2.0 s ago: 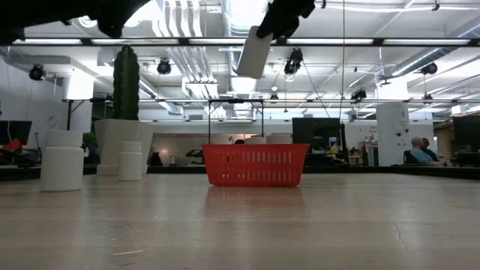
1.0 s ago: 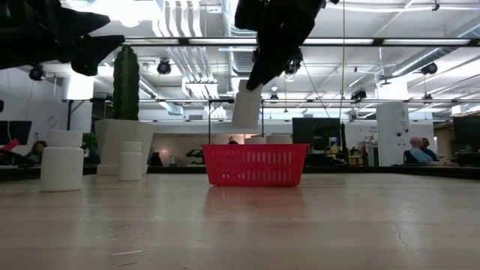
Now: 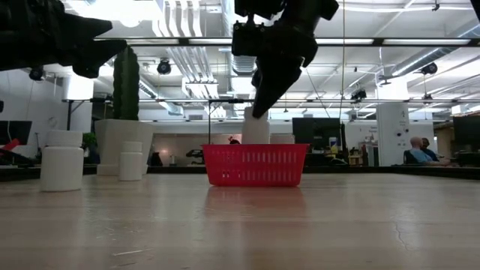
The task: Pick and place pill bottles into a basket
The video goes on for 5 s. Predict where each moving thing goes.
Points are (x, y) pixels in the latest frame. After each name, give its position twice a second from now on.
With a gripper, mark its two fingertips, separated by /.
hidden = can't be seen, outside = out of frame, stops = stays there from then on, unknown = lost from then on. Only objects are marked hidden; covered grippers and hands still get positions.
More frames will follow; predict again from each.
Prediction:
white pill bottle: (256, 131) (258, 140) (261, 149) (263, 158) stops
red plastic basket: (255, 165) (258, 165) (262, 165) stops
robot's right gripper: (256, 116)/(254, 119) (260, 118)/(257, 121) (265, 133)/(262, 135) (266, 133)/(262, 136) (259, 110)/(257, 114) (252, 69)/(249, 73) (306, 9)/(306, 9) outside outside outside (373, 58)/(373, 58)

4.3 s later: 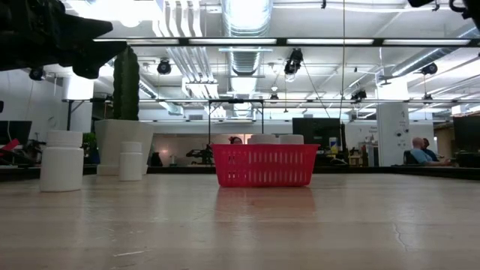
robot's left gripper: (125, 48)/(114, 33) (125, 48)/(114, 33) (125, 48)/(114, 33) (125, 48)/(114, 34) (126, 62)/(114, 51) (130, 60)/(117, 48) (148, 41)/(123, 27) (116, 101)/(77, 87) (95, 145)/(51, 140) (88, 157)/(45, 156) (83, 158)/(56, 159)
robot's right gripper: outside outside (376, 51)/(376, 51) (386, 34)/(386, 34) (383, 66)/(383, 66) stops

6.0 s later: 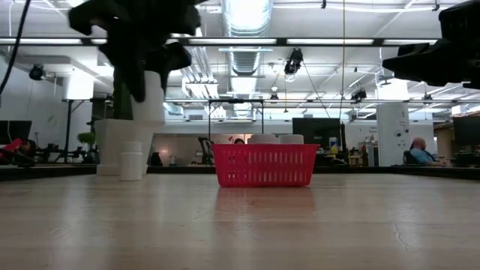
white pill bottle: (148, 98) (204, 105) (224, 117) (229, 123) (229, 129) (230, 142) (232, 159) stops
robot's left gripper: (160, 100)/(147, 96) (222, 95)/(211, 93) (232, 120)/(222, 121) (238, 120)/(229, 121) (235, 126)/(226, 127) (237, 125)/(228, 127) (238, 125)/(227, 126) (236, 125)/(230, 126) (237, 102)/(231, 102) (199, 104)/(193, 105) (169, 129)/(163, 132)

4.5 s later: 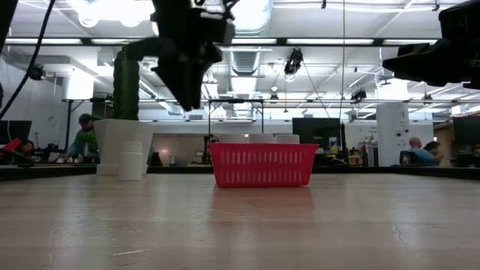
white pill bottle: (131, 161) (131, 161) (131, 161) (131, 161) (131, 161) (130, 161) (129, 161) (127, 159) (136, 145) (162, 116) (183, 101)
robot's left gripper: (197, 104)/(191, 106) (168, 130)/(161, 134) (164, 127)/(147, 134) (154, 115)/(139, 118) (157, 127)/(145, 128) (145, 146)/(133, 147) (138, 157)/(126, 159) (140, 154)/(134, 155) (148, 143)/(143, 142) (178, 107)/(172, 104) (193, 85)/(188, 82)

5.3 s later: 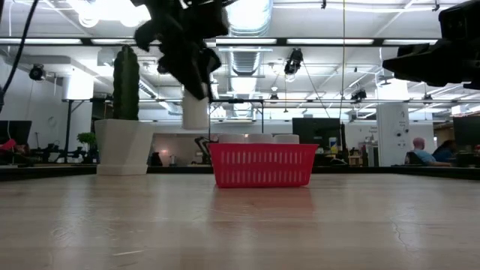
white pill bottle: (195, 106) (217, 121) (227, 124) (227, 128) (226, 136) (232, 159) stops
robot's left gripper: (208, 96)/(202, 93) (237, 102)/(232, 100) (242, 111)/(237, 111) (241, 114)/(236, 114) (239, 117)/(234, 117) (241, 116)/(235, 117) (247, 92)/(241, 90) (219, 74)/(215, 71) (169, 25)/(164, 18) (125, 13)/(118, 4) (123, 44)/(115, 37)

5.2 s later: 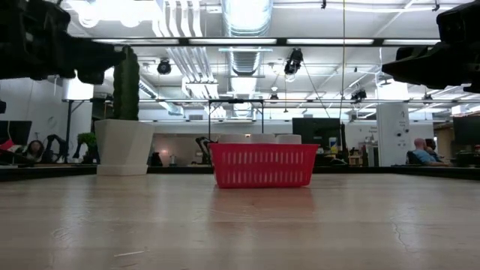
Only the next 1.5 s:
robot's left gripper: (123, 58)/(114, 52) (123, 83)/(114, 79) (123, 87)/(115, 83) (124, 90)/(115, 86)

